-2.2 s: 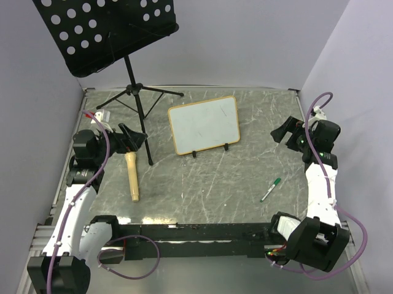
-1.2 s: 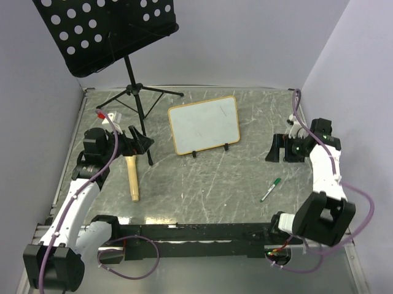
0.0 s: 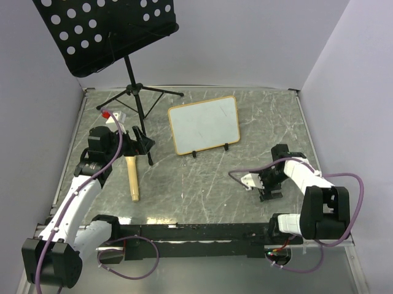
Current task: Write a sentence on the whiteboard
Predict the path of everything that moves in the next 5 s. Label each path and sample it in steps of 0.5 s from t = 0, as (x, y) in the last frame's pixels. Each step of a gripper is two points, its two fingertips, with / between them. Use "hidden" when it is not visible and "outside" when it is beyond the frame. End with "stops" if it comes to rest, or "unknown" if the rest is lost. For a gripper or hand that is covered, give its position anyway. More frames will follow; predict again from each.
white marker pen: hidden hidden (254, 167) (247, 157) (237, 141) (236, 141) (226, 149) (213, 163) (214, 167) (215, 165) (216, 164)
green marker cap: hidden hidden (265, 172) (255, 166) (237, 157) hidden hidden hidden hidden hidden hidden
robot's left gripper: (137, 142)/(154, 142) (139, 141)/(156, 141) (157, 143)/(171, 148) (194, 154)/(206, 157) (227, 150)/(236, 151) (236, 154)/(238, 154) (220, 158)/(220, 159) (197, 177)/(198, 177) (200, 177)/(200, 177) (202, 176)/(202, 177) (205, 175)/(205, 175)
robot's right gripper: (267, 198)/(260, 181) (266, 193)/(264, 189) (256, 179)/(256, 179) (241, 150)/(241, 150) (236, 137)/(236, 137) (236, 135)/(236, 135) (238, 147)/(247, 140) (230, 171)/(227, 151) (221, 180)/(214, 164) (215, 176)/(210, 164) (212, 171)/(209, 164)

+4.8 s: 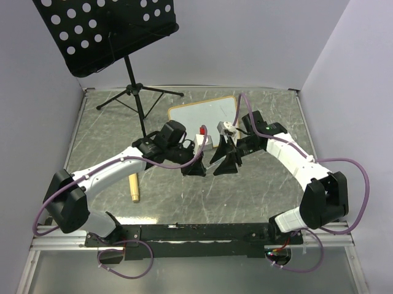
white marker pen: (216, 164) (215, 162) (213, 159) (214, 159) (214, 159) (215, 160) (216, 158) (217, 156) (221, 151) (224, 146) (226, 146)
robot's left gripper: (205, 174)/(205, 174) (204, 174)/(204, 175) (204, 171)/(204, 172) (205, 172)/(205, 172) (205, 172)/(205, 173) (205, 173)/(205, 173) (205, 173)/(205, 174) (203, 174)/(203, 174) (190, 184)/(190, 184) (171, 169)/(174, 169) (163, 171)/(167, 170)
robot's right gripper: (213, 174)/(209, 164) (213, 171)/(209, 161) (211, 166)/(209, 159) (210, 163)/(209, 158) (209, 162)/(209, 160) (209, 163)/(209, 161) (210, 162)/(210, 160) (213, 158)/(213, 157) (219, 148)/(219, 147) (223, 145)/(223, 144) (225, 144)/(225, 143)

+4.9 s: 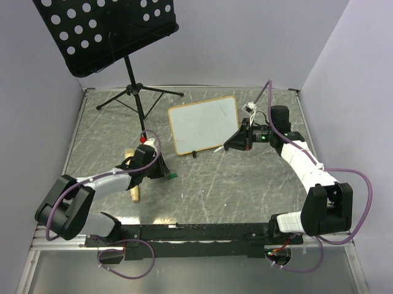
yellow-framed whiteboard: (204, 125) (204, 125) (204, 125) (204, 125) (204, 122) (204, 118) (204, 115) (211, 131) (219, 158) (221, 162) (222, 163)
white marker pen: (225, 146) (227, 145) (226, 146) (226, 146) (226, 147) (226, 147) (227, 147) (229, 145) (231, 145) (226, 153) (223, 155)
wire easel with black feet: (206, 137) (206, 137) (206, 137) (206, 137) (205, 135) (204, 134) (203, 133) (202, 130) (200, 127) stops
robot's left gripper: (164, 172)/(168, 171) (156, 152)/(173, 151) (162, 127)/(173, 128) (169, 126)/(176, 127) (178, 129)/(179, 129) (181, 127)/(181, 127) (180, 121)/(180, 121) (187, 120)/(187, 120) (195, 161)/(195, 161) (198, 169)/(198, 169) (198, 169)/(198, 169)
robot's right gripper: (224, 144)/(224, 143) (225, 144)/(226, 143) (225, 144)/(226, 143) (225, 145)/(225, 145) (225, 145)/(225, 144) (225, 146)/(225, 145) (225, 146)/(225, 145) (228, 143)/(229, 142) (229, 144)/(230, 142) (222, 155)/(222, 153) (220, 152)/(221, 150)

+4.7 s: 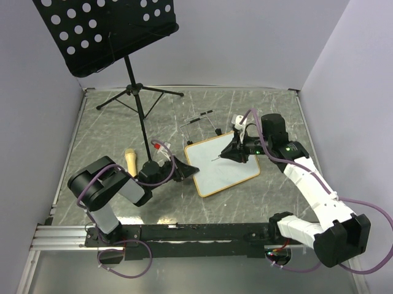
white marker pen: (224, 156) (223, 155) (221, 154) (220, 153) (215, 152) (214, 149) (213, 150) (212, 150) stops
robot's right gripper: (220, 155)/(221, 153) (220, 152)/(220, 151) (217, 154)/(218, 152) (216, 153)/(216, 152) (209, 153)/(210, 151) (209, 150)/(210, 148) (208, 152)/(208, 150) (208, 149)/(209, 148) (205, 149)/(206, 148) stops

